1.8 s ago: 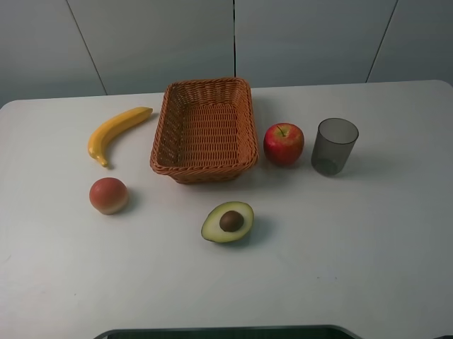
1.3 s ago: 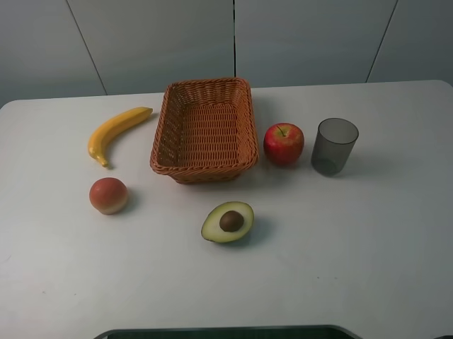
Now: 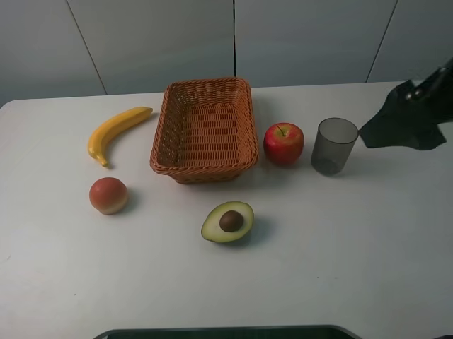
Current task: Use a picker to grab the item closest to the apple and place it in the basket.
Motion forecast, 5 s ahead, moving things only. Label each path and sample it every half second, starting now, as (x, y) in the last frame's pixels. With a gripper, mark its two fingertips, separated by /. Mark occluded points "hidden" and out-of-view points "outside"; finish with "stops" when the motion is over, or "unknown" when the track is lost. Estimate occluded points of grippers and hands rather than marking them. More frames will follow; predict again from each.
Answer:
translucent gray cup: (334, 146) (334, 146) (334, 146) (334, 146) (336, 146) (339, 145) (338, 145) (337, 145) (345, 132) (321, 108) (273, 88)
black robot gripper: (364, 143)/(423, 149) (332, 157)/(378, 153) (312, 164)/(347, 152) (313, 162)/(345, 151) (312, 168)/(339, 158) (310, 173)/(334, 162) (313, 164)/(339, 156) (315, 161)/(340, 153) (323, 148)/(349, 140) (289, 119)/(323, 113) (231, 98)/(271, 94)

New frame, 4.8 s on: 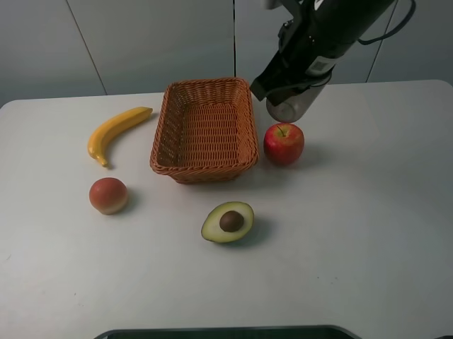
translucent gray cup: (297, 90) (224, 86) (216, 105) (209, 123) (208, 125) stops
black robot gripper: (256, 96)/(297, 92) (181, 103)/(219, 98) (180, 120)/(212, 117) (179, 135)/(207, 133) (189, 115)/(228, 104) (201, 96)/(253, 76) (297, 100)/(356, 93) (380, 109)/(452, 110) outside outside outside

